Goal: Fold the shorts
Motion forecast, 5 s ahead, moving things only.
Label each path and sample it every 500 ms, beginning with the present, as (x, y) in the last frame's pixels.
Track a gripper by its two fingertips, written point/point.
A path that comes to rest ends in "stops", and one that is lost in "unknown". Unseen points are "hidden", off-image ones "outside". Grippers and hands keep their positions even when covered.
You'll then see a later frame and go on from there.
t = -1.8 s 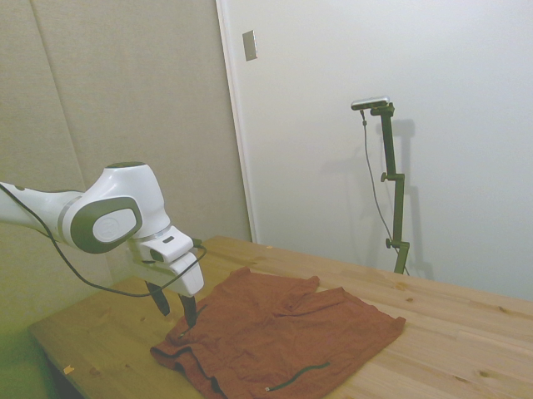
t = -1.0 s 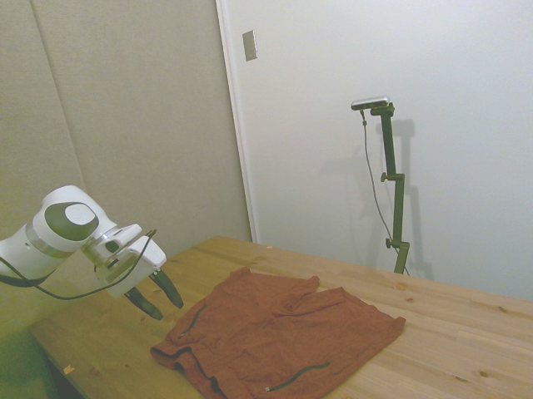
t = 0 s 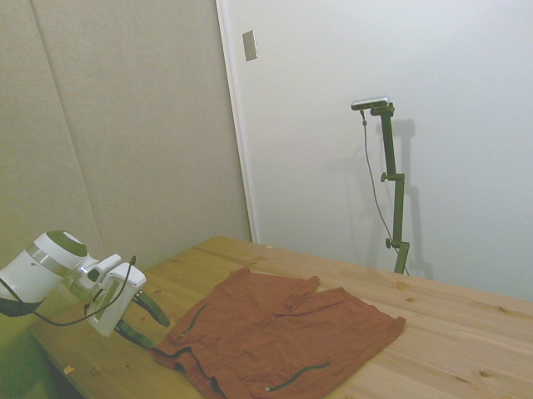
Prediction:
rust-red shorts: (274, 335) (274, 335) (274, 335) (274, 335) (274, 335) (274, 334) (277, 336) (282, 337) (285, 339) (286, 342) (287, 343)
gripper: (165, 323)/(150, 343) (177, 328)/(163, 349) (178, 331)/(165, 348) (173, 339)/(166, 348) (167, 344)/(166, 344) (180, 321)/(180, 321) (196, 306)/(196, 306) (230, 307)/(230, 307) (236, 304)/(236, 304) (250, 359)/(250, 359) (255, 386)/(254, 384)

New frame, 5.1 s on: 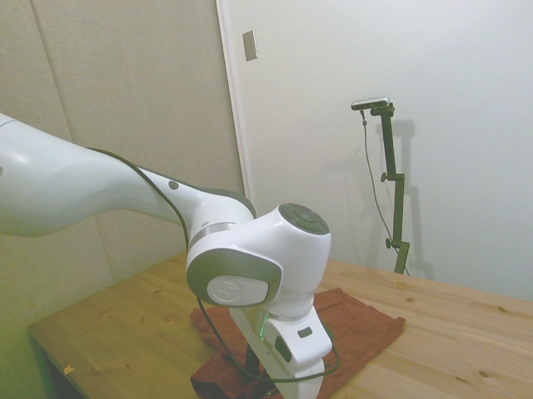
gripper: (257, 393)/(253, 386) outside (231, 328)/(206, 325) (220, 330)/(195, 350) (212, 318)/(194, 345) (220, 317)/(201, 342) (224, 306)/(207, 330) (225, 304)/(207, 326) (218, 311)/(208, 324) (213, 319)/(209, 323) (222, 320)/(222, 320)

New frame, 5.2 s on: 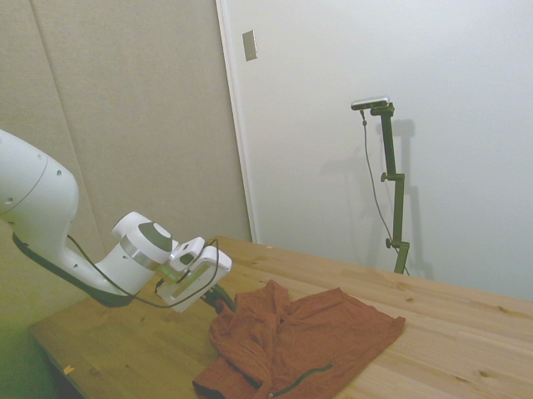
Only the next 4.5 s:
rust-red shorts: (291, 342) (297, 341) (304, 342) (311, 343) (319, 344) (322, 347) (324, 349) stops
gripper: (237, 308)/(237, 308) (283, 281)/(283, 281) (320, 269)/(320, 269) (355, 256)/(355, 256) (389, 256)/(389, 256) (414, 317)/(414, 317) (436, 354)/(423, 351) (467, 372)/(430, 359) (405, 326)/(366, 309) (267, 316)/(236, 298)

